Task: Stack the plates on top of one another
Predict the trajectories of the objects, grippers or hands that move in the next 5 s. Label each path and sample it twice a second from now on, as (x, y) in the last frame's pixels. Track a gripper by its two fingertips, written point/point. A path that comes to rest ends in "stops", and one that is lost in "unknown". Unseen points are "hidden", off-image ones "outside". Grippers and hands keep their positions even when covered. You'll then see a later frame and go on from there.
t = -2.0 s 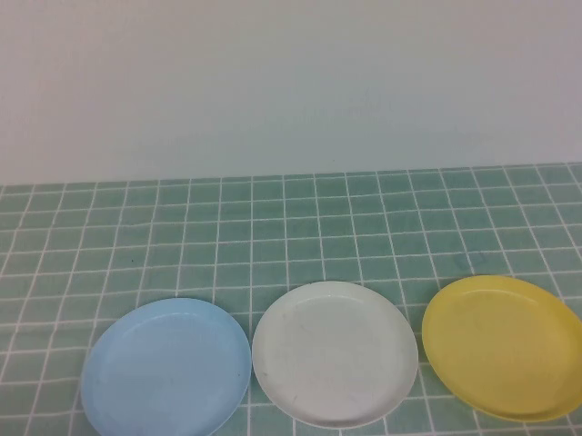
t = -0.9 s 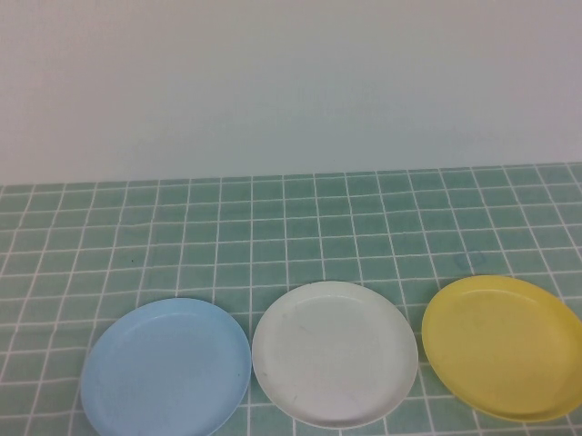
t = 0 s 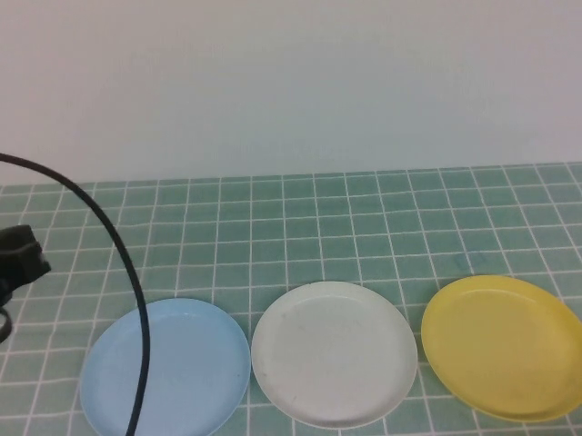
light blue plate: (166, 370) (166, 370) (166, 370) (166, 370) (173, 367) (172, 308) (295, 286) (313, 309) (331, 332) (346, 350) (346, 350)
robot's left gripper: outside (46, 310)/(46, 310) (53, 345)/(53, 344) (52, 368)/(72, 363) (75, 366)/(75, 366) (69, 298)/(70, 298) (187, 255)/(188, 255) (242, 300)/(249, 299) (239, 284)/(252, 283) (234, 226)/(234, 226) (217, 181)/(217, 181)

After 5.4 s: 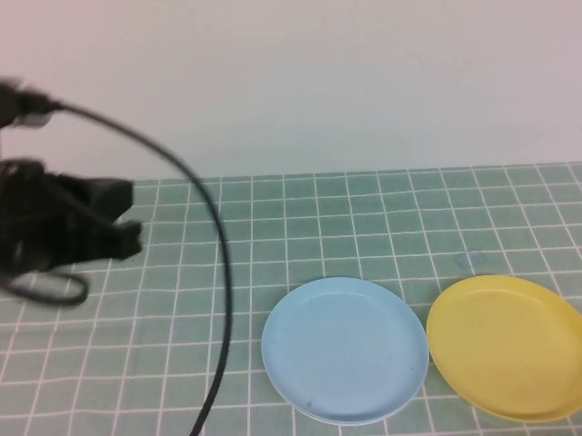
robot's left gripper: (91, 176)/(91, 176) outside outside outside outside stops

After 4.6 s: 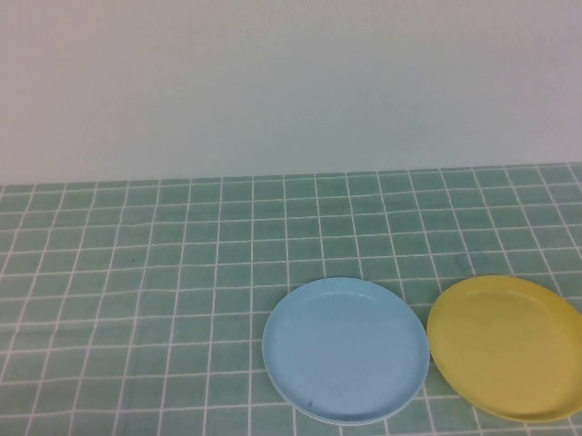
yellow plate: (512, 348) (512, 348) (512, 348) (519, 350) (469, 346) (406, 341) (354, 338) (348, 344) stops
robot's right gripper: outside outside outside outside outside (461, 268)/(462, 268) (421, 298)/(430, 296) (423, 295)/(429, 293) (440, 224)/(440, 224) (457, 190)/(457, 190) outside

